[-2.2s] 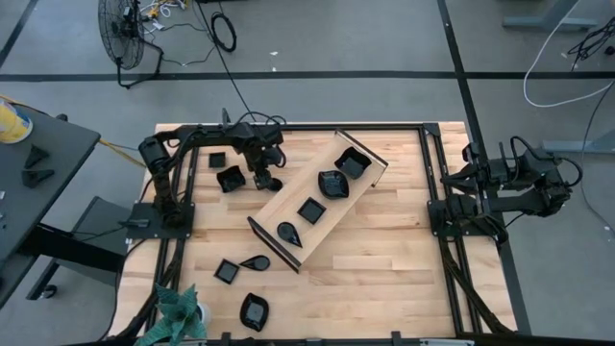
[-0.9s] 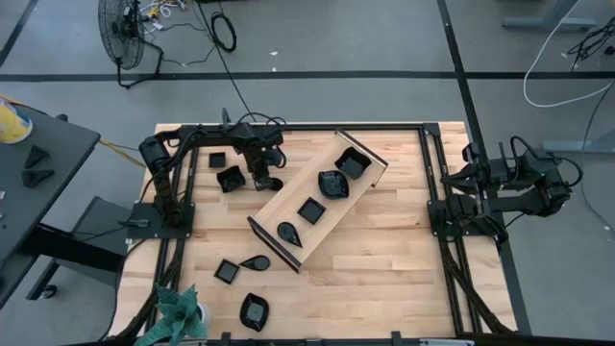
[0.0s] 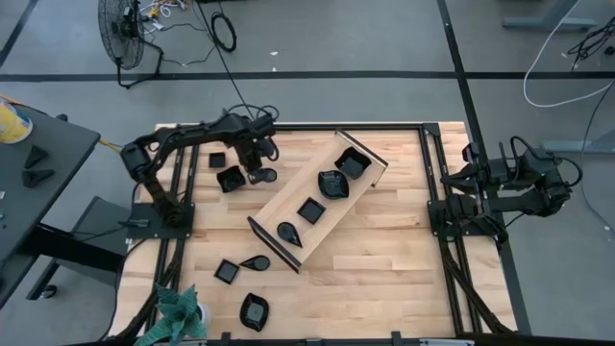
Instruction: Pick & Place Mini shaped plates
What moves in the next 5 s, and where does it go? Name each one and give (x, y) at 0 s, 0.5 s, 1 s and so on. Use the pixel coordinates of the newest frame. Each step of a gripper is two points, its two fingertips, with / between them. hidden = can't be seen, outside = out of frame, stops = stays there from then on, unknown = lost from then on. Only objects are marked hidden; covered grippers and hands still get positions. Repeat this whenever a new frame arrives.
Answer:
black teardrop-shaped mini plate: (265, 175) (261, 166) (269, 168) (281, 180) (288, 197) (298, 212) (307, 219) (305, 221) (294, 214) (282, 214) (277, 218)
robot's left gripper: (258, 171)/(258, 171) (249, 161)/(249, 161) (259, 173)/(259, 173) (277, 184)/(277, 184) (282, 206)/(282, 206) (292, 231)/(292, 231) (303, 234)/(303, 234) (301, 236)/(301, 236) (289, 227)/(289, 227) (270, 228)/(270, 228) (269, 227)/(269, 227)

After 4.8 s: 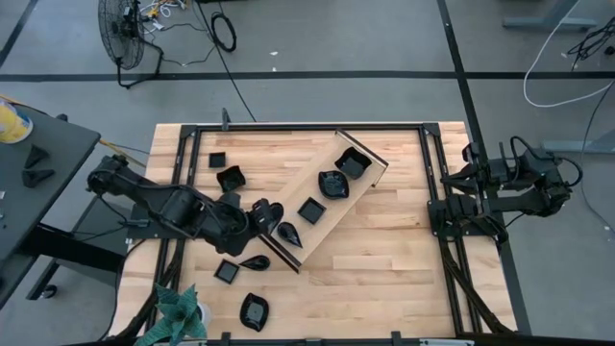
black teardrop-shaped mini plate: (275, 215) (279, 222) (283, 228) (284, 230) (283, 230) (280, 228) (265, 211) (255, 183) (256, 169) (272, 181) (285, 218)
robot's left gripper: (268, 229)/(268, 229) (276, 232)/(276, 232) (280, 242)/(280, 242) (282, 242)/(283, 242) (280, 244)/(280, 244) (274, 241)/(274, 241) (261, 222)/(261, 222) (252, 203)/(252, 203) (250, 169)/(250, 169) (271, 194)/(271, 194) (281, 233)/(281, 233)

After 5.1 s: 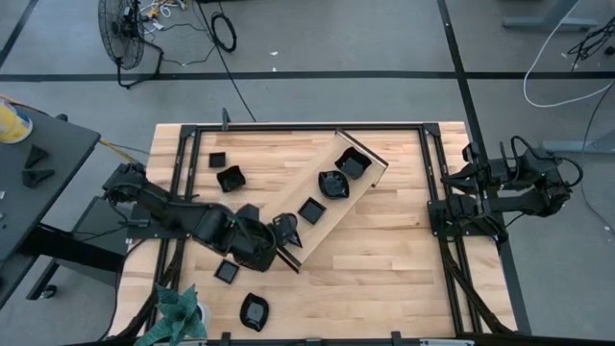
black teardrop-shaped mini plate: (287, 226) (300, 235) (283, 211) (268, 160) (260, 130) (261, 127) (264, 126) (270, 132) (272, 146) (272, 156) (272, 156)
robot's left gripper: (283, 239)/(283, 239) (291, 250)/(291, 250) (274, 221)/(274, 221) (257, 165)/(257, 165) (249, 135)/(249, 135) (251, 133)/(252, 133) (258, 135)/(258, 135) (276, 137)/(277, 137) (274, 160)/(274, 160) stops

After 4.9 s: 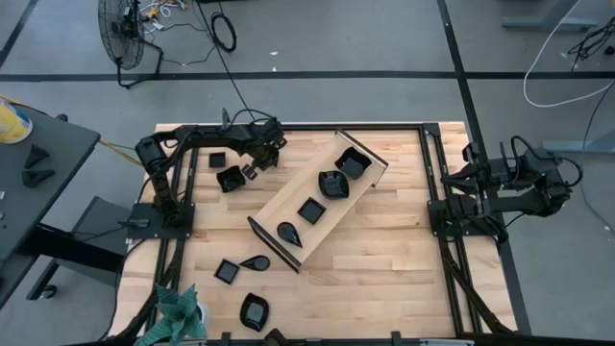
robot's left gripper: (273, 164)/(277, 161) (266, 156)/(275, 149) (267, 151)/(273, 159) (263, 155)/(260, 166) (275, 158)/(267, 167) (271, 157)/(263, 166) (276, 154)/(270, 162) (274, 158)/(268, 165) (272, 161)/(271, 162) (270, 157)/(270, 158) (274, 146)/(274, 146)

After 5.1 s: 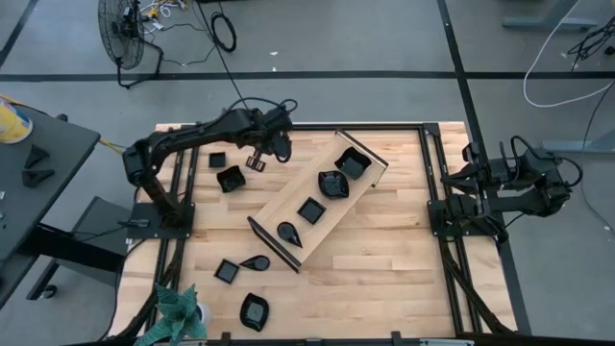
black teardrop-shaped mini plate: (279, 147) (277, 173) (276, 207) (281, 225) (285, 229) stops
robot's left gripper: (275, 145)/(275, 145) (279, 170)/(279, 170) (275, 216)/(275, 216) (281, 231)/(281, 231) (283, 235)/(283, 235) (288, 237)/(288, 237) (289, 239)/(288, 239) (289, 237)/(287, 241) (280, 213)/(277, 220) (262, 183)/(264, 197) (264, 168)/(266, 186)

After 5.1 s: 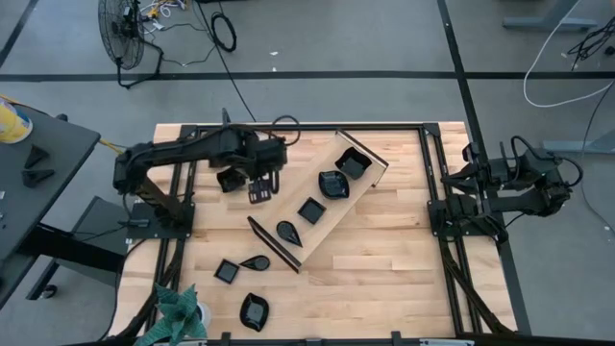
black wavy square mini bowl: (231, 179) (231, 179) (231, 179) (231, 179) (231, 179) (232, 179) (232, 179) (232, 180) (235, 180) (242, 165) (260, 134)
robot's left gripper: (262, 167)/(265, 183) (244, 162)/(255, 173) (237, 172)/(249, 180) (219, 184)/(233, 188) (213, 191)/(224, 189) (217, 185)/(227, 182) (219, 185)/(227, 182) (222, 184)/(224, 183) (225, 184)/(225, 184) (232, 163)/(232, 163) (246, 127)/(246, 127)

